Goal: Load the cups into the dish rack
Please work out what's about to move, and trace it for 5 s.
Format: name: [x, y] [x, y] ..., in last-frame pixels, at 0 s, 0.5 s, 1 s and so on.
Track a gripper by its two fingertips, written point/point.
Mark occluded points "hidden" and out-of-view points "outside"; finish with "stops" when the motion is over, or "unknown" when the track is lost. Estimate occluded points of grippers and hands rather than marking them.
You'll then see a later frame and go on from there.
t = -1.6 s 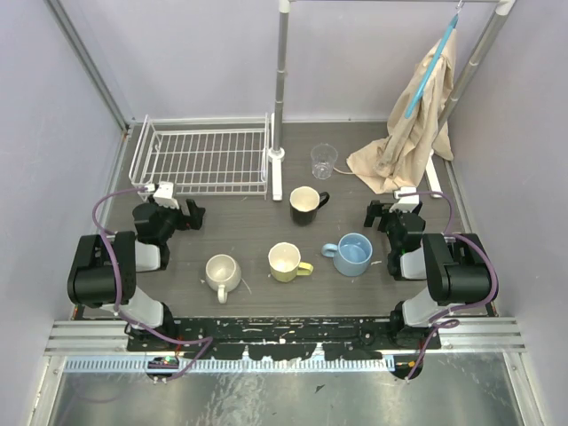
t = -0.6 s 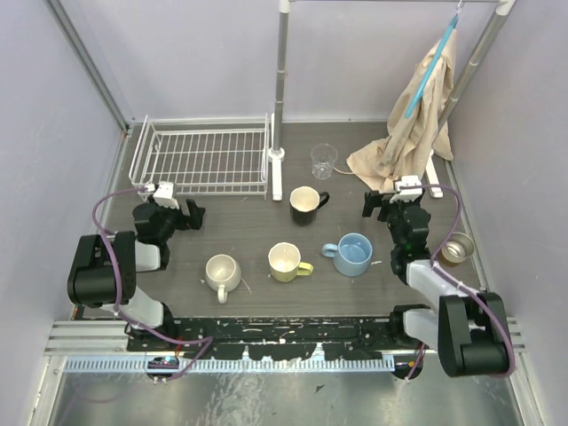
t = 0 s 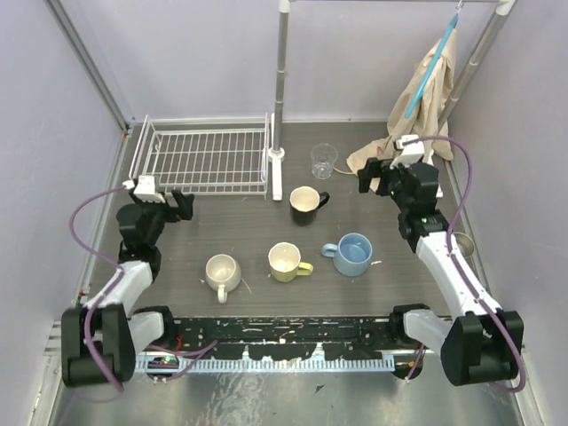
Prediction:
white speckled mug: [223, 274] [223, 274] [223, 274] [223, 274] [224, 272] [237, 250] [255, 203] [266, 169] [265, 165] [267, 162] [268, 158]
robot's left gripper: [164, 192]/[191, 193] [157, 202]/[183, 194] [147, 203]/[175, 193] [151, 213]/[177, 198] [152, 217]/[179, 201] [162, 219]/[186, 201] [197, 211]/[207, 189] [243, 197]/[243, 172] [257, 194]/[256, 167] [271, 185]/[269, 161] [278, 181]/[276, 163]
robot's right gripper: [359, 171]/[389, 168] [276, 191]/[302, 179] [231, 239]/[247, 227] [227, 259]/[242, 247] [228, 264]/[238, 255] [240, 260]/[243, 259] [273, 185]/[276, 184] [278, 172]/[281, 172] [276, 158]/[278, 158] stops

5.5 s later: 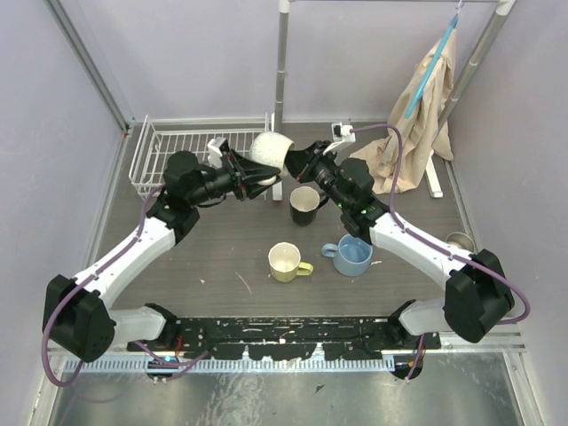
white speckled mug: [271, 154] [271, 154] [258, 147] [241, 138] [215, 129] [175, 122] hidden hidden hidden hidden hidden
robot's left gripper: [281, 176]/[280, 170] [281, 176]/[281, 172] [268, 173]/[268, 169] [248, 161]/[251, 159] [221, 148]/[225, 147] [182, 140]/[185, 139] [182, 146]/[185, 144] [172, 146]/[176, 145] [168, 151]/[171, 149] [170, 152]/[173, 150] [167, 157]/[180, 150]
robot's right gripper: [280, 153]/[283, 153] [281, 153]/[283, 153] [272, 157]/[287, 155] [295, 162]/[312, 160] [310, 168]/[330, 166] [311, 168]/[338, 165] [321, 168]/[349, 166] stops

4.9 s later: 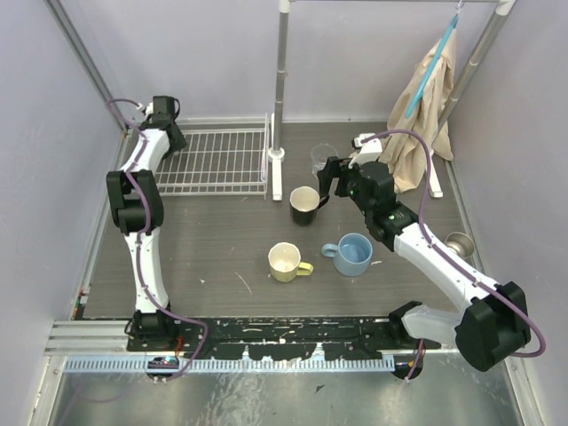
yellow mug: [287, 263] [287, 263] [287, 263] [287, 263] [287, 263] [287, 263] [285, 263] [279, 262] [281, 233] [275, 163] [278, 140]
robot's left gripper: [167, 154]/[178, 148] [163, 158]/[180, 149] [163, 136]/[181, 125] [173, 134]/[191, 120] [182, 164]/[198, 149] [182, 165]/[198, 150] [184, 165]/[199, 150] [190, 169]/[204, 154] [203, 183]/[214, 167] [234, 184]/[237, 166] [264, 177]/[265, 161]
robot's right gripper: [320, 172]/[347, 169] [318, 174]/[344, 172] [305, 184]/[330, 180] [270, 235]/[285, 217] [274, 251]/[286, 228] [276, 253]/[287, 233] [277, 252]/[283, 241] [278, 248]/[279, 247] [292, 219]/[293, 218] [290, 154]/[292, 153] [294, 135]/[295, 135]

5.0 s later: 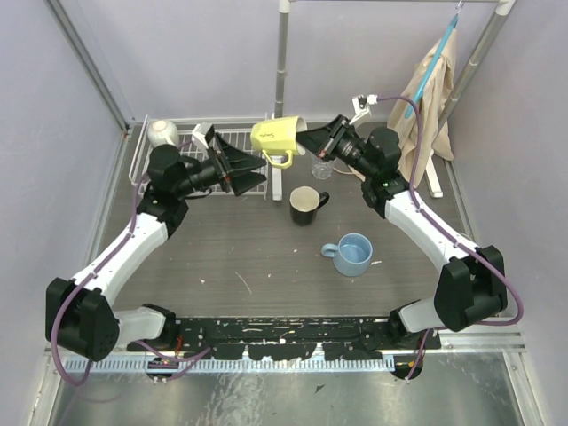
yellow mug: [278, 138] [280, 138] [280, 139] [281, 140] [282, 141] [283, 138] [283, 138] [253, 141] [223, 143] [180, 138] [166, 145]
robot's left gripper: [267, 177]/[267, 161] [286, 169]/[284, 151] [296, 161]/[291, 144] [297, 161]/[293, 145] [297, 162]/[294, 147] [297, 159]/[297, 154] [298, 158]/[297, 155] [289, 161]/[289, 158] [239, 160]/[241, 158] [185, 154]/[188, 151] [172, 156]/[175, 153]
robot's right gripper: [294, 135]/[295, 135] [295, 134]/[296, 134] [294, 135]/[294, 135] [296, 136]/[296, 136] [296, 137]/[296, 137] [296, 135]/[297, 136] [296, 137]/[297, 137] [300, 139]/[307, 140] [313, 144]/[322, 146] [315, 152]/[333, 152] [319, 161]/[341, 159]

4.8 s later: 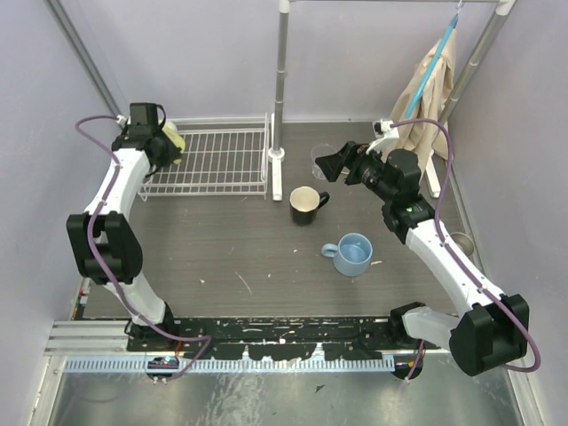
yellow mug: [169, 143] [163, 149] [159, 154] [157, 156] stops
robot's left gripper: [175, 158]/[179, 156] [167, 161]/[170, 159] [166, 169]/[169, 166] [165, 177]/[168, 174] [160, 176]/[171, 167] [157, 174]/[172, 161] [156, 160]/[172, 145] [155, 161]/[171, 144] [158, 166]/[174, 149] [159, 172]/[174, 155] [159, 173]/[174, 156]
robot's right gripper: [319, 158]/[340, 157] [322, 162]/[344, 160] [324, 163]/[347, 161] [325, 163]/[347, 161] [325, 165]/[348, 164] [316, 168]/[338, 165] [295, 180]/[313, 167] [289, 192]/[304, 175] [297, 190]/[313, 173] [301, 195]/[317, 178] [297, 202]/[311, 186]

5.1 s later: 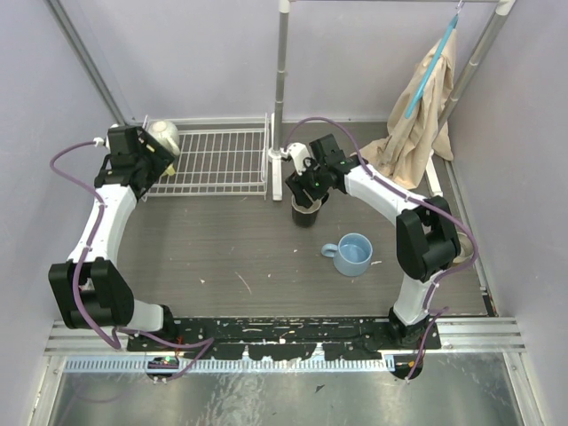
black mug with cream interior: [307, 207] [303, 209] [303, 203] [306, 183] [302, 162] [297, 140] [298, 132] [300, 128] [302, 124] [304, 121] [305, 120]
robot's left gripper: [159, 173]/[173, 156] [160, 173]/[175, 155] [174, 168]/[188, 152] [203, 166]/[215, 156] [241, 170]/[250, 170] [277, 162]/[283, 166] [293, 152]/[297, 157] [302, 157]/[304, 162] [310, 152]/[310, 155] [312, 147]/[312, 150] [314, 145]/[314, 150]
robot's right gripper: [298, 202]/[310, 189] [305, 195]/[306, 195] [308, 199]/[309, 199] [318, 178]/[319, 178] [313, 149]/[313, 150] [308, 139]/[307, 140] [305, 141]/[305, 142] [306, 139]/[306, 140] [307, 135]/[307, 135] [309, 132]/[308, 133] [310, 130]/[309, 131]

